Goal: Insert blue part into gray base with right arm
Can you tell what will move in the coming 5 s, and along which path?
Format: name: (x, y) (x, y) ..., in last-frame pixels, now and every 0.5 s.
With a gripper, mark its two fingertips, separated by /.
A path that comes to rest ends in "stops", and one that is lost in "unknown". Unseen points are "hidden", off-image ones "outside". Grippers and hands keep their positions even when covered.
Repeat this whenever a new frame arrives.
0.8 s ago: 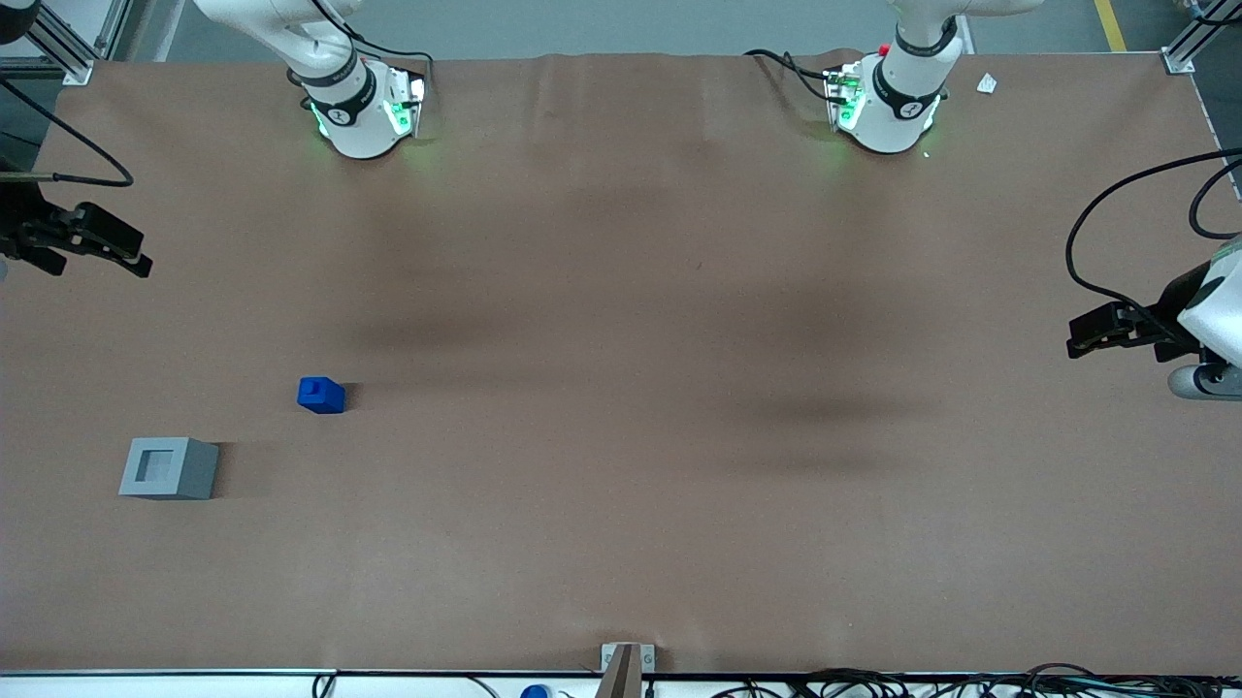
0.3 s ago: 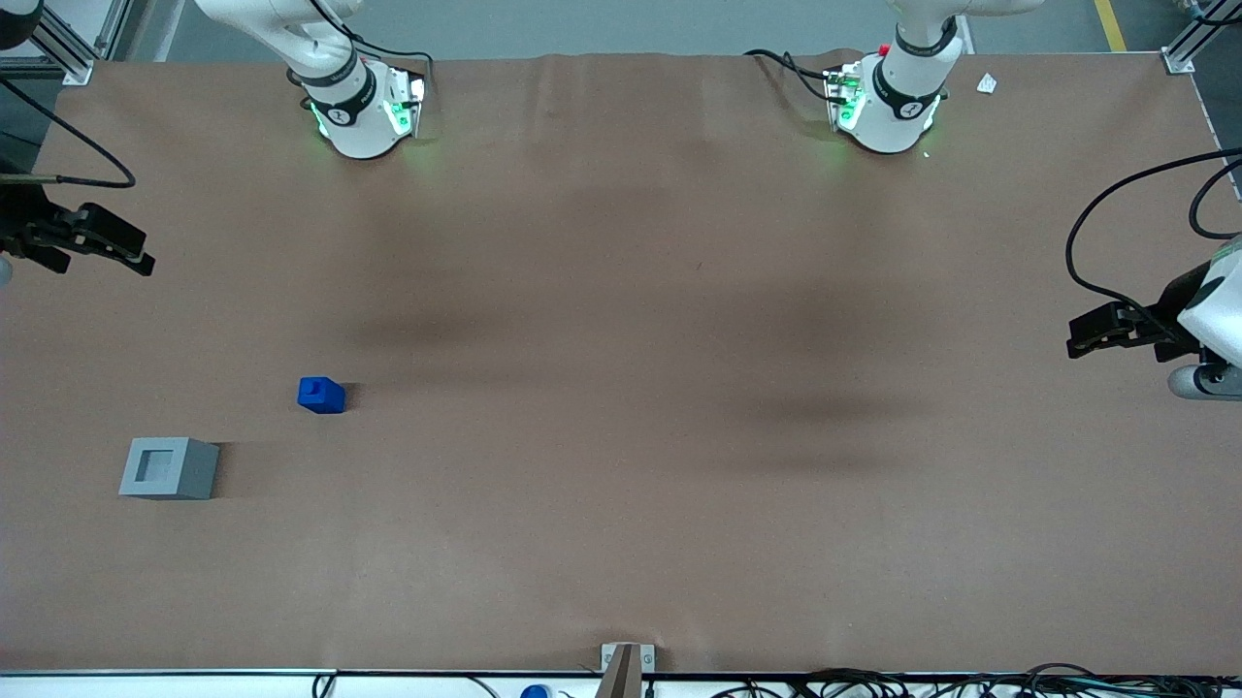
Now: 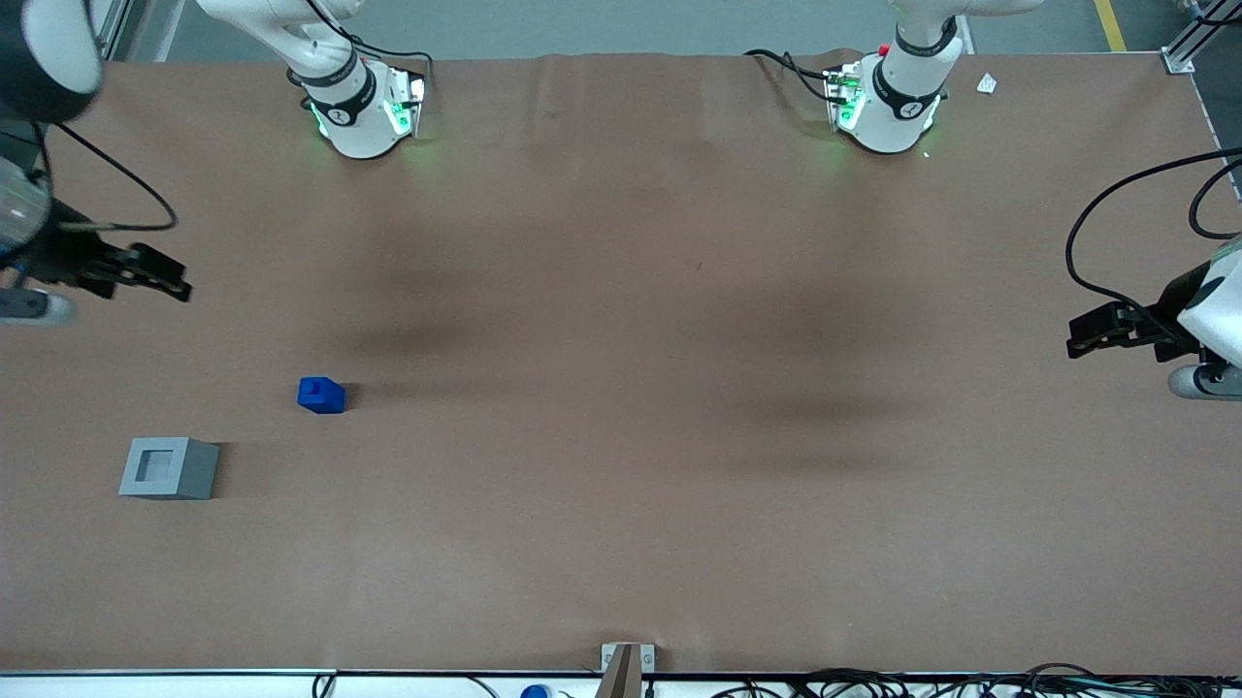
blue part: (322, 396) (322, 396) (322, 396) (322, 396) (323, 397) (305, 402) (242, 414) (166, 428) (119, 449) (119, 465) (130, 466)
gripper: (119, 293)/(188, 295) (213, 354)/(272, 354) (258, 390)/(310, 390) (284, 391)/(330, 391) (299, 388)/(336, 388) (298, 392)/(325, 391) (210, 392)/(241, 393) (124, 410)/(156, 412) (96, 441)/(129, 442) (102, 462)/(133, 463) (110, 461)/(140, 462)

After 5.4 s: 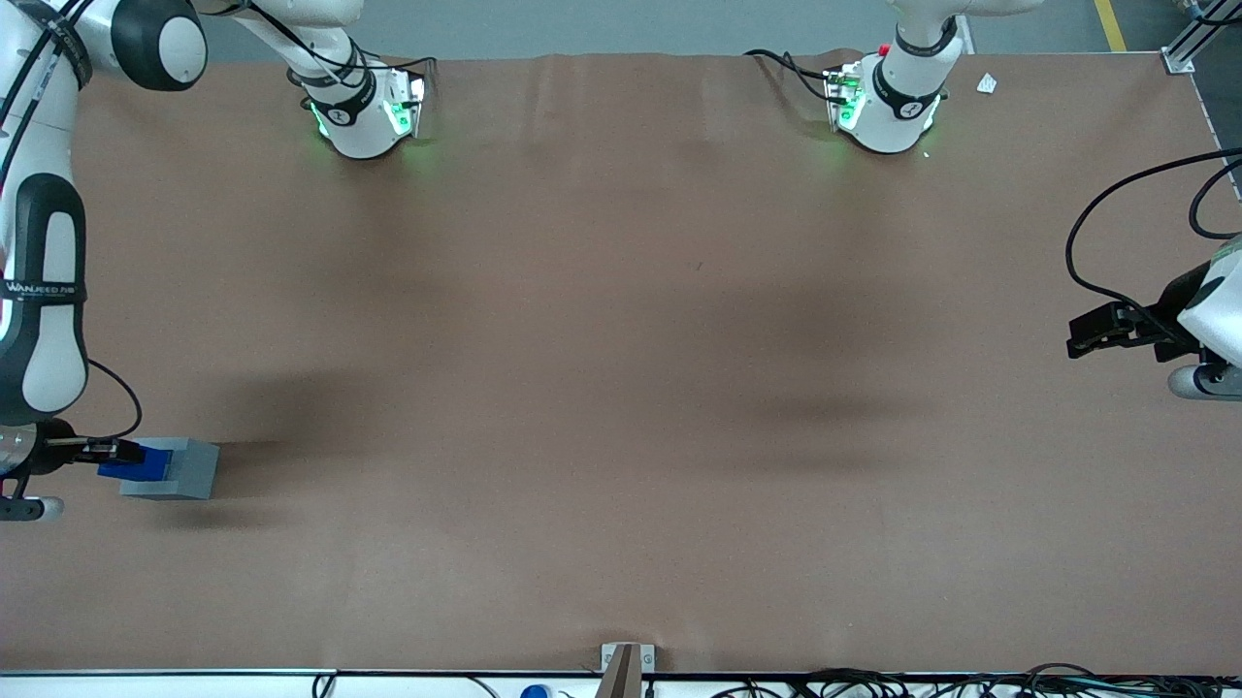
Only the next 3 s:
gripper: (111, 457)/(142, 457) (114, 456)/(144, 456) (114, 458)/(145, 458) (119, 457)/(149, 458) (109, 456)/(157, 456) (75, 445)/(138, 445) (34, 348)/(106, 342)

